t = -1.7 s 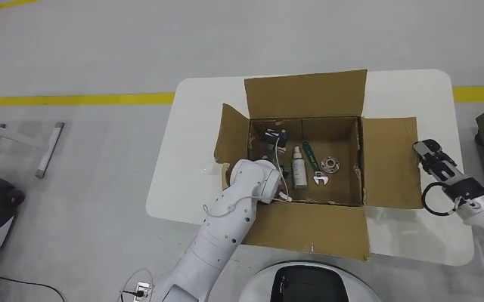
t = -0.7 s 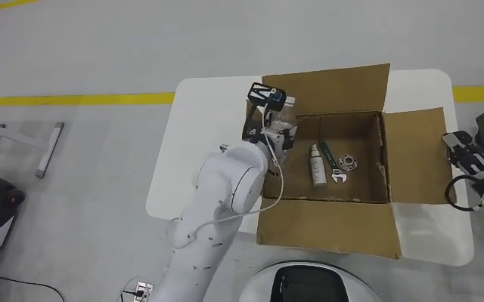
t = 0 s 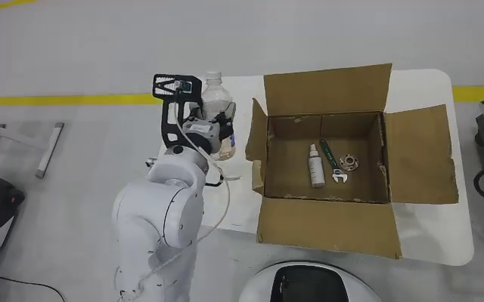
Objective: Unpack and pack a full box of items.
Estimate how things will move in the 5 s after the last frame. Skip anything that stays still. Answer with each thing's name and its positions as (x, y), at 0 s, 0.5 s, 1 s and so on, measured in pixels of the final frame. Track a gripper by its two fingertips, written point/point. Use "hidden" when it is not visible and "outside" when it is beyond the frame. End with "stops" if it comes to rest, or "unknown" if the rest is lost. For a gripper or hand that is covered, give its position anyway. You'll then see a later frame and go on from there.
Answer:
clear plastic water bottle: (219, 118) (221, 144) (224, 169) (226, 185) stops
robot's left gripper: (204, 103)/(234, 106) (195, 156)/(218, 157) (211, 176)/(231, 176) (204, 175)/(244, 176) (202, 171)/(245, 172) stops
robot's right gripper: (482, 104)/outside (415, 128)/(448, 119) (398, 135)/(432, 125) (368, 159)/(408, 142) (324, 170)/(374, 149) (319, 172)/(368, 147) (291, 162)/(340, 147) (287, 160)/(333, 147) (289, 167)/(331, 155) (298, 170)/(319, 164) (302, 159)/(311, 157)

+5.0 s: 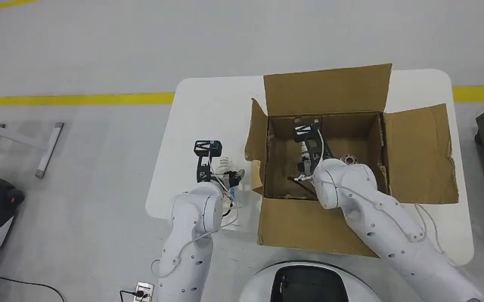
small white spray bottle: (308, 162) (364, 182) (420, 202) (444, 213) (424, 211) (414, 209) (413, 209) hidden hidden hidden hidden
robot's right gripper: (302, 159)/(311, 157) (404, 109)/(415, 110) outside (424, 201)/(435, 203) (425, 189)/outside (435, 124)/outside (351, 141)/(351, 141) (334, 147)/(334, 147) (334, 148)/(334, 148) (325, 153)/(337, 150) (326, 157)/(347, 151)

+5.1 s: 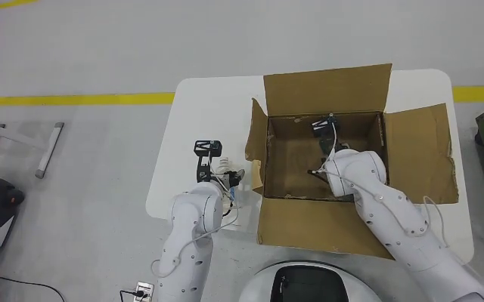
green-handled adjustable wrench: (334, 162) hidden hidden hidden hidden hidden (482, 154) (468, 169) (451, 187) (433, 205) (429, 209)
robot's right gripper: (325, 157)/(346, 151) (319, 159)/(343, 153) (322, 160)/(344, 155) (323, 162)/(341, 157) (331, 155)/(332, 155) (346, 136)/(348, 136) (480, 129)/(481, 130) outside (444, 201)/(445, 201) (426, 200)/(450, 205) outside

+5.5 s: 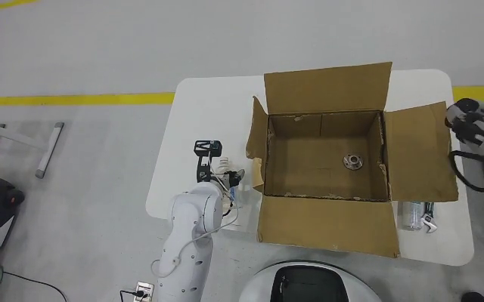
round metal flange: (352, 162) (352, 162) (352, 162) hidden hidden hidden hidden hidden hidden (349, 139) (394, 148)
robot's right gripper: (448, 108)/(448, 108) (365, 141)/(366, 141) (363, 142)/(364, 142) (355, 144)/(355, 144) (333, 155)/(356, 149) (338, 156)/(363, 150) (337, 161)/(366, 153) (341, 161)/(363, 155) (349, 160)/(355, 159) (347, 138)/(354, 137) (456, 108)/(465, 109)

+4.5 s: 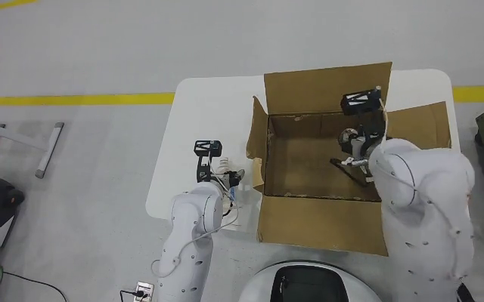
round metal flange: (349, 139) (394, 148) (439, 157) (482, 166) (479, 170) (475, 176) (468, 193) (458, 204) (454, 208) stops
robot's right gripper: (347, 138)/(354, 137) (456, 108)/(465, 109) outside outside outside (477, 173)/outside (468, 191)/(477, 192) (461, 202)/(470, 203) (449, 205)/(465, 206) (470, 175)/outside outside

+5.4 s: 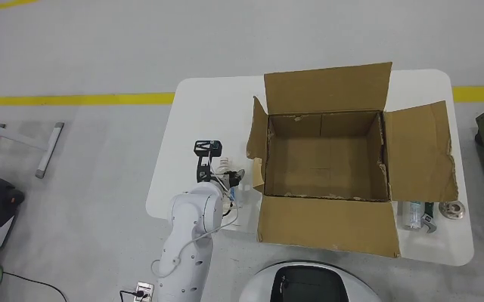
clear plastic water bottle: (226, 186) (226, 186) (226, 186) (226, 187) (225, 187) (215, 169) (206, 136) (236, 109) (287, 119) (306, 137) (324, 146)
robot's left gripper: (202, 171)/(245, 172) (202, 171)/(245, 172) (198, 186)/(239, 188) (202, 187)/(242, 193) (208, 186)/(242, 191) (212, 183)/(230, 184) (195, 138)/(216, 138) (222, 108)/(248, 112) (282, 128)/(308, 135) (290, 138)/(315, 143) (310, 149)/(335, 153)

